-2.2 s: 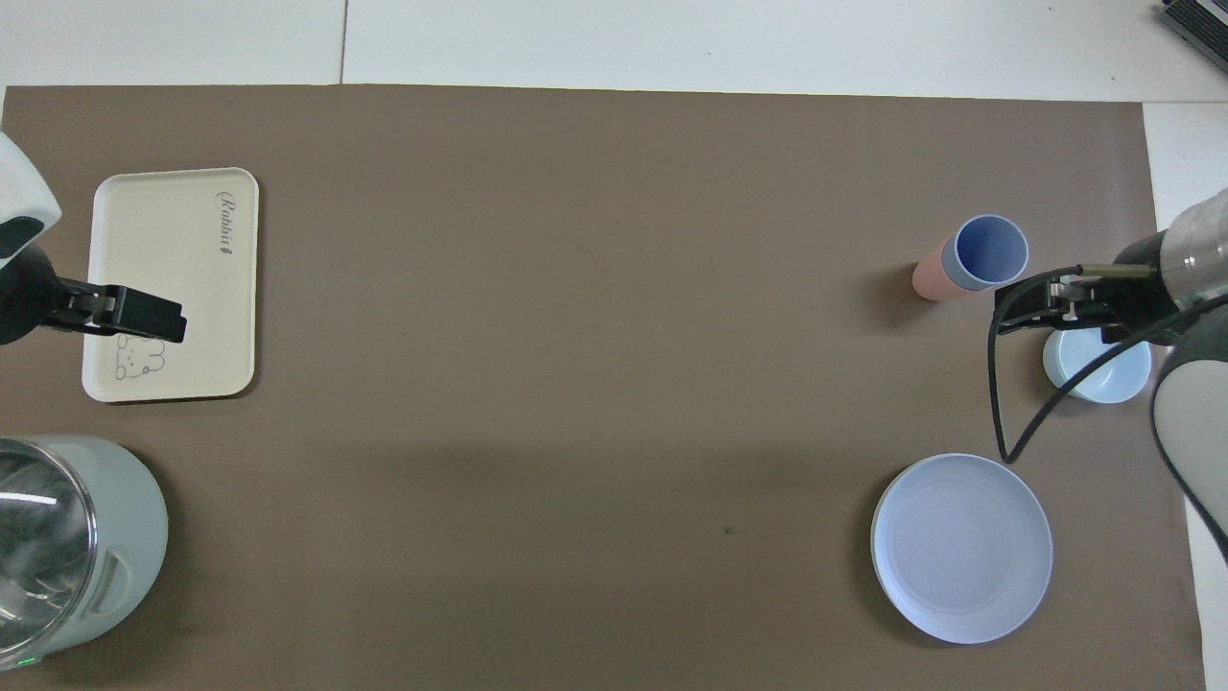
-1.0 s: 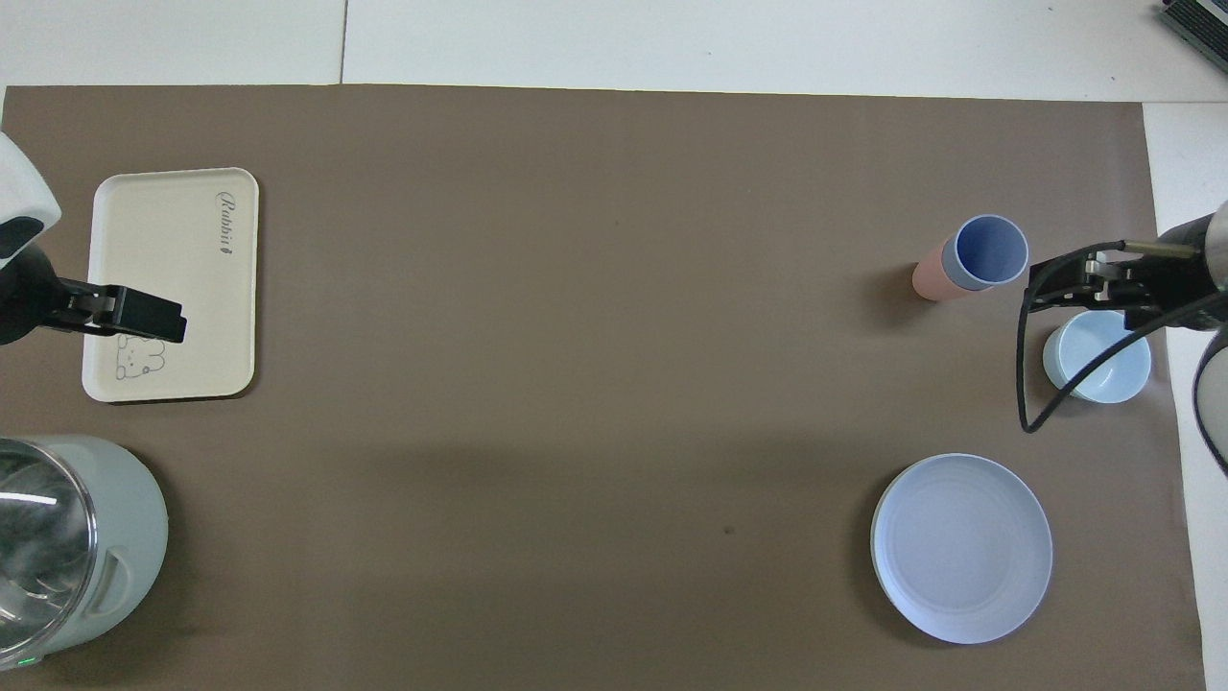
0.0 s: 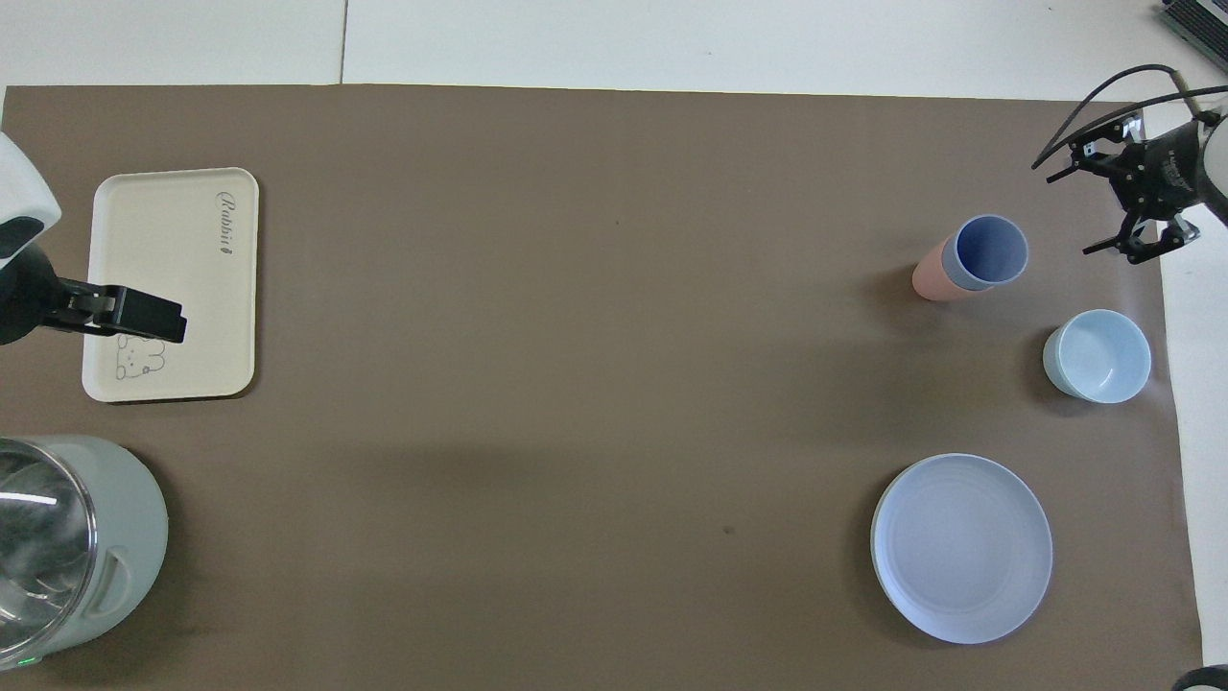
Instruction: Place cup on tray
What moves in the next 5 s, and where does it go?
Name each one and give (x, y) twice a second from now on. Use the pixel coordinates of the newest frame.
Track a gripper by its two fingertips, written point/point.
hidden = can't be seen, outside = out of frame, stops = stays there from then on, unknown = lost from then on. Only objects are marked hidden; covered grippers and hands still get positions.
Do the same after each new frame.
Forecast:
blue cup: (975, 257) (975, 257) (975, 257) (954, 269) (866, 275) (751, 264) (632, 251) (583, 258) stops
pink cup: (956, 265) (956, 265) (956, 265) (942, 272) (857, 280) (751, 270) (639, 258) (594, 265) stops
robot's left gripper: (174, 328)/(70, 319) (174, 328)/(70, 319) (174, 328)/(70, 319) (174, 328)/(70, 319) (174, 328)/(70, 319) (174, 328)/(70, 319) (174, 329)/(70, 321) (279, 280)/(184, 290) (494, 257)/(413, 280) (551, 251)/(476, 275) (557, 256)/(536, 264)
robot's right gripper: (1087, 244)/(1053, 180) (1017, 269)/(992, 208) (973, 297)/(953, 236) (936, 304)/(923, 251) (867, 311)/(850, 257) (756, 314)/(739, 254) (634, 295)/(631, 229) (594, 306)/(593, 239) stops

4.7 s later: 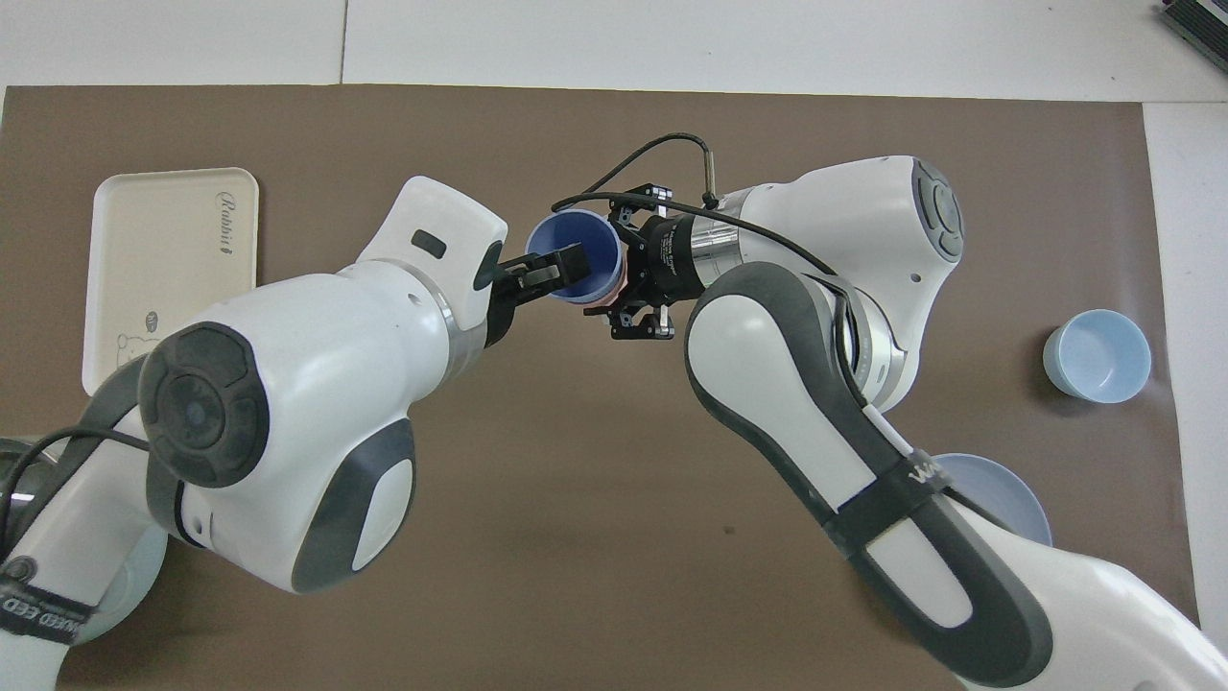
blue cup: (578, 259) (572, 253) (482, 209) (299, 206) (126, 228) (106, 246) (141, 274) stops
pink cup: (589, 267) (592, 264) (623, 244) (733, 233) (850, 236) (916, 264) (921, 259) stops
robot's left gripper: (572, 255)/(503, 278) (543, 258)/(539, 260) (476, 224)/(472, 226) (239, 201)/(234, 205) (34, 251)/(31, 254) (72, 257)/(70, 259) (110, 271)/(90, 282) (111, 264)/(35, 269) (204, 312)/(123, 296) (258, 328)/(169, 318) (196, 338)/(93, 333)
robot's right gripper: (590, 306)/(589, 239) (592, 303)/(592, 235) (608, 292)/(609, 224) (722, 266)/(728, 203) (859, 278)/(864, 221) (897, 299)/(900, 247) (904, 294)/(910, 237) (963, 294)/(968, 230) (1046, 297)/(1010, 242) (1075, 300)/(1005, 271) (1104, 300)/(1016, 280)

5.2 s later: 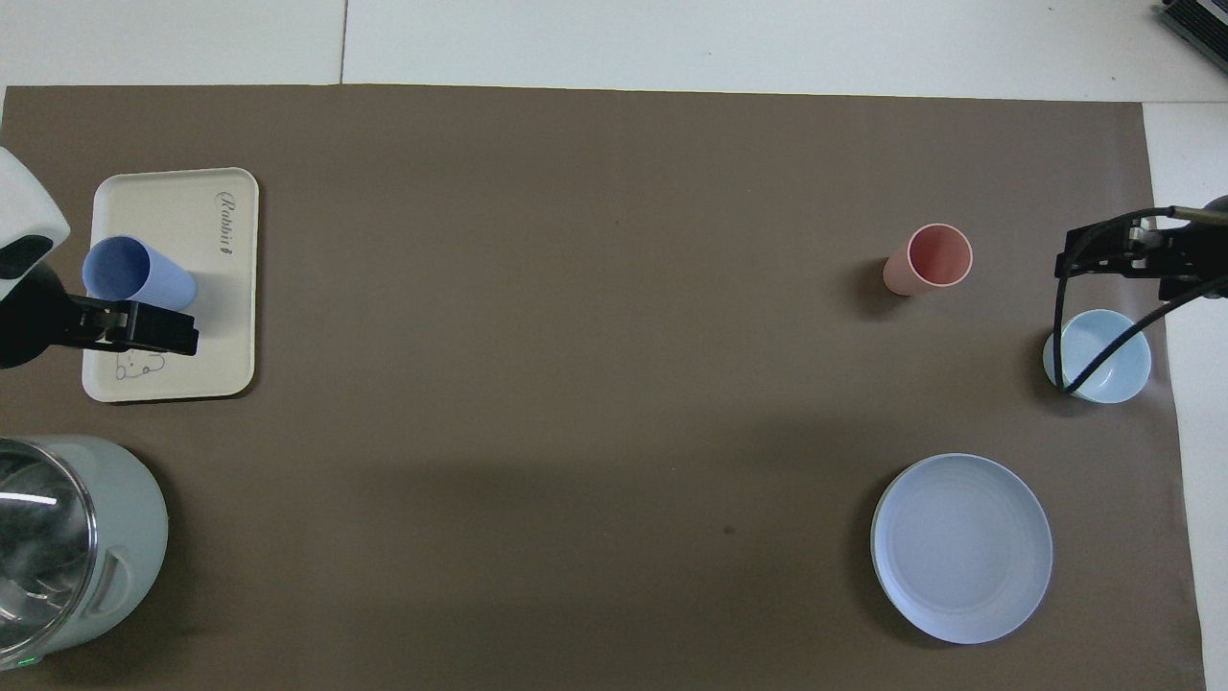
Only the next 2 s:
robot's left gripper: (187, 340)/(81, 335) (166, 323)/(58, 313) (179, 318)/(76, 306) (178, 298)/(74, 287) (187, 300)/(85, 289)
robot's right gripper: (1155, 289)/(1059, 269) (1184, 304)/(1082, 283) (1179, 319)/(1075, 302) stops

